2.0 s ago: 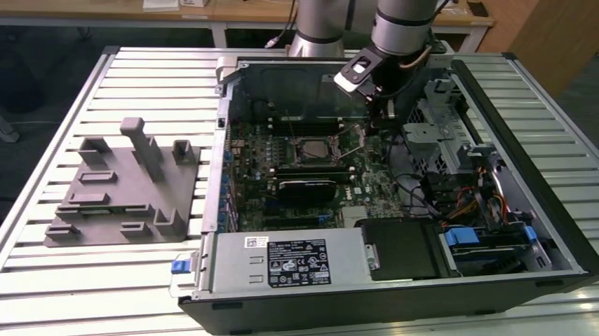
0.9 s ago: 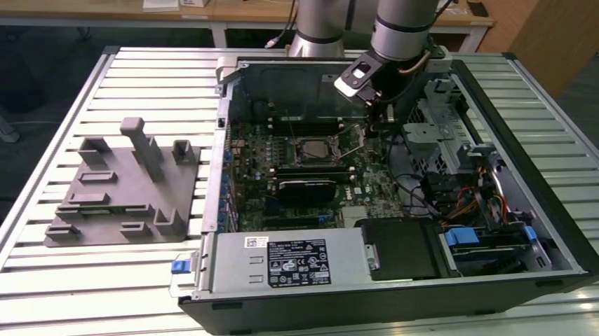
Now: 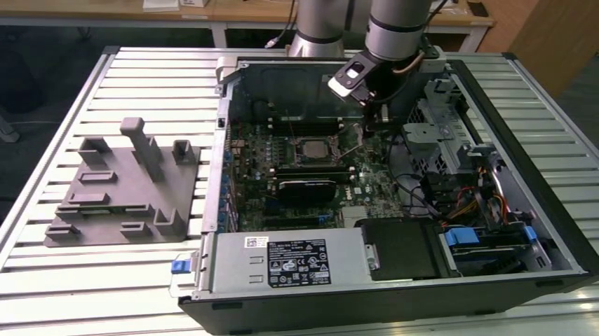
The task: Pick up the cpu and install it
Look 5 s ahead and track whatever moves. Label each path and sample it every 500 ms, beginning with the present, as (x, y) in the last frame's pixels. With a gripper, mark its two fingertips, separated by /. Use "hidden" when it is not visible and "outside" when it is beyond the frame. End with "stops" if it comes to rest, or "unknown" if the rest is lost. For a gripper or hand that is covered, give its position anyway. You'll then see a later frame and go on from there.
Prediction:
metal CPU socket retention bracket: (349, 139) (341, 142) (332, 144) (324, 147) (317, 149) stops
gripper: (365, 141)/(365, 141) (358, 141)/(358, 141) (349, 142)/(349, 141) (338, 142)/(338, 142) (330, 142)/(330, 142) (326, 143)/(326, 143) (325, 146)/(325, 146) (324, 149)/(324, 149) (321, 151)/(321, 150) stops

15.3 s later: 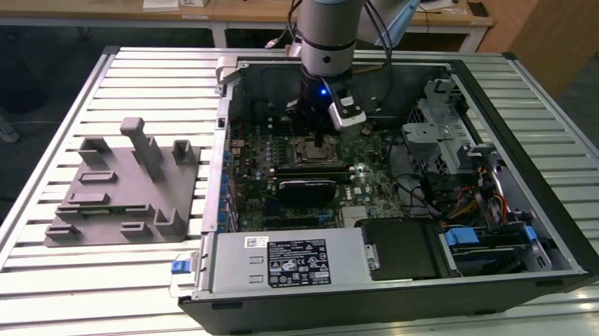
gripper: (319, 148)/(319, 148) (318, 148)/(318, 148) (316, 149)/(316, 149) (315, 150)/(315, 150) (314, 151)/(314, 151) (310, 151)/(310, 151) (307, 152)/(307, 152) (304, 153)/(304, 153) stops

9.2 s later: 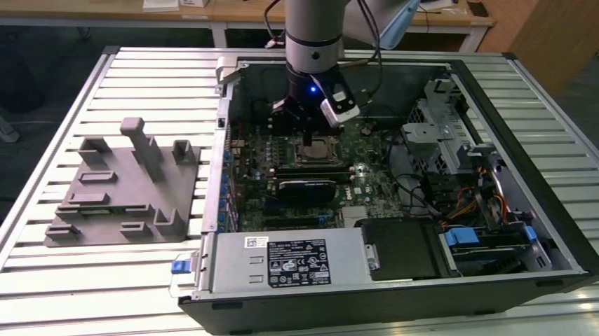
gripper: (307, 147)/(307, 147) (314, 147)/(314, 147) (317, 147)/(317, 147) (318, 145)/(317, 145) (318, 143)/(318, 143) (318, 142)/(318, 142) (318, 142)/(318, 142) (318, 142)/(318, 142) (316, 142)/(315, 142) (313, 142)/(312, 142) (309, 142)/(309, 142)

